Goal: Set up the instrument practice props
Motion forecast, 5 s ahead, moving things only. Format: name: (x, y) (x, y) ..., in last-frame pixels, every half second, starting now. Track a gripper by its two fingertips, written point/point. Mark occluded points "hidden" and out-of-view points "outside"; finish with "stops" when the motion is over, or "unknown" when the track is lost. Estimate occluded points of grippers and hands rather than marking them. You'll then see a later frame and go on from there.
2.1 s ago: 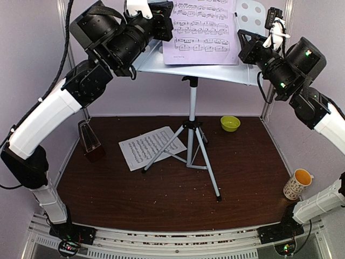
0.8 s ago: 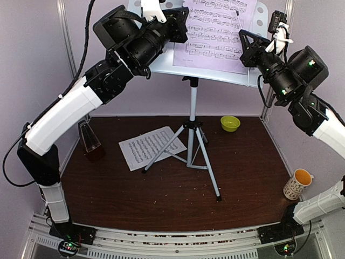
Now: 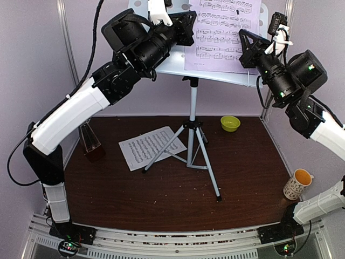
purple sheet music: (223, 32) (229, 32) (227, 32) (226, 33) (226, 36) (236, 38) (241, 39) stops
robot's left gripper: (194, 14)/(195, 14) (196, 16)/(197, 16) (193, 18)/(193, 18) (193, 18)/(193, 18) (196, 19)/(196, 19) (192, 17)/(200, 20) (181, 12)/(194, 17) (153, 8)/(171, 18) (165, 31)/(179, 45) (159, 42)/(170, 51) (158, 42)/(161, 44)
robot's right gripper: (241, 31)/(241, 31) (241, 32)/(241, 32) (241, 32)/(242, 32) (240, 33)/(241, 33) (241, 34)/(242, 34) (241, 34)/(242, 34) (233, 38)/(243, 37) (227, 37)/(250, 36) (228, 37)/(252, 35) (227, 42)/(250, 40) (229, 43)/(252, 42)

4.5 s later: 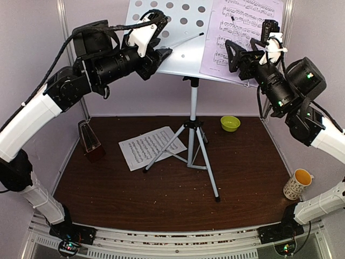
robot's left gripper: (159, 42)/(170, 51) (158, 42)/(161, 44) (148, 36)/(148, 37) (142, 34)/(148, 34) (137, 29)/(164, 33) (98, 38)/(124, 41) (90, 81)/(109, 79) (116, 118)/(132, 118) (121, 141)/(135, 142) (120, 141)/(137, 143) (124, 136)/(139, 137)
robot's right gripper: (227, 42)/(250, 40) (229, 43)/(252, 42) (229, 44)/(252, 42) (229, 44)/(252, 42) (226, 44)/(250, 41) (225, 41)/(253, 37) (226, 64)/(247, 48) (197, 141)/(213, 117) (179, 174)/(193, 156) (168, 174)/(182, 158) (167, 173)/(181, 157)

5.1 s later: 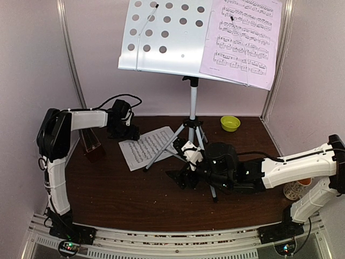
white sheet music: (151, 148) (150, 149) (145, 152) (144, 152) (144, 152) (145, 152) (145, 152) (139, 149) (129, 147) (112, 148) (109, 162)
robot's left gripper: (125, 137)/(139, 138) (122, 153)/(137, 154) (117, 176)/(134, 177) (107, 146)/(124, 145) (108, 153)/(124, 152) (112, 154)/(125, 153) (116, 154)/(124, 154) (115, 145)/(118, 145) (108, 135)/(111, 136) (95, 136)/(97, 138) (101, 152)/(102, 154)
robot's right gripper: (167, 173)/(181, 157) (167, 173)/(181, 157) (167, 173)/(181, 157) (162, 170)/(176, 155) (162, 170)/(176, 154) (162, 170)/(176, 155) (162, 171)/(177, 155) (162, 171)/(177, 155) (160, 161)/(174, 143) (137, 137)/(148, 111) (125, 164)/(125, 139)

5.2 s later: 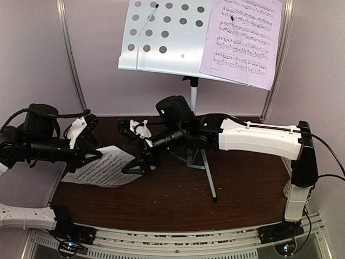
white sheet music: (108, 168) (113, 172) (136, 158) (166, 96) (222, 44) (219, 33) (211, 31) (208, 30) (208, 29) (199, 31) (195, 30)
robot's left gripper: (101, 153)/(102, 155) (103, 152)/(104, 154) (91, 127)/(103, 144) (93, 99)/(103, 113) (88, 22)/(102, 23) (125, 18)/(142, 21) (137, 19)/(149, 21) (139, 19)/(154, 22) (146, 21)/(152, 22) (149, 22)/(149, 22) (149, 20)/(149, 20)
robot's right gripper: (124, 170)/(124, 148) (121, 157)/(122, 152) (144, 154)/(144, 154) (194, 89)/(194, 89) (265, 34)/(265, 34) (260, 17)/(260, 17) (254, 11)/(254, 11) (250, 12)/(250, 12) (252, 11)/(252, 11) (241, 13)/(241, 13) (235, 4)/(235, 4)

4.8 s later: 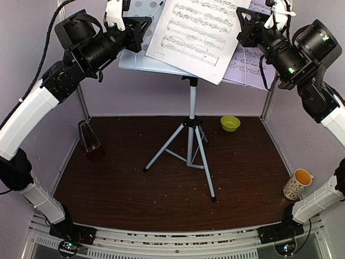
white sheet music: (196, 30) (193, 30) (190, 29) (181, 29) (165, 27) (160, 27) (159, 29) (158, 32) stops
robot's left gripper: (149, 20)/(150, 20) (147, 20)/(148, 20) (144, 19)/(144, 19) (144, 19)/(144, 19) (144, 19)/(144, 19) (144, 19)/(144, 19) (144, 19)/(144, 19) (144, 19)/(144, 19) (136, 19)/(148, 21) (114, 16)/(137, 22) (91, 62)/(111, 67)
robot's right gripper: (239, 10)/(239, 10) (225, 4)/(225, 4) (230, 6)/(230, 6) (219, 3)/(219, 3) outside outside (189, 2)/(196, 1) (182, 3)/outside outside (188, 6)/outside (209, 44)/(233, 28)

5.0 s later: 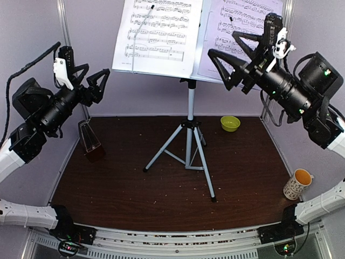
purple sheet music: (241, 42) (241, 42) (241, 42) (241, 42) (241, 42) (241, 42) (239, 41) (233, 36) (224, 32) stops
white sheet music: (157, 32) (157, 32) (157, 32) (157, 32) (157, 32) (157, 32) (157, 32) (157, 30) (154, 27) stops
light blue music stand: (191, 81) (191, 81) (191, 81) (191, 81) (191, 81) (191, 81) (191, 80) (188, 75) (184, 69) stops
robot's left gripper: (89, 66)/(109, 70) (71, 110)/(88, 103) (67, 127)/(85, 118) (114, 122)/(130, 127) (151, 146)/(158, 158) (160, 148)/(165, 157) (161, 149)/(163, 154) (160, 147)/(161, 149) (158, 136)/(160, 137) (149, 124)/(158, 133) (100, 112)/(120, 111)
robot's right gripper: (209, 51)/(232, 33) (196, 125)/(213, 97) (184, 147)/(204, 130) (191, 160)/(212, 148) (191, 174)/(210, 163) (195, 177)/(208, 169) (201, 172)/(206, 168) (202, 162)/(204, 160) (199, 149)/(201, 148) (193, 147)/(203, 140) (193, 131)/(214, 121)

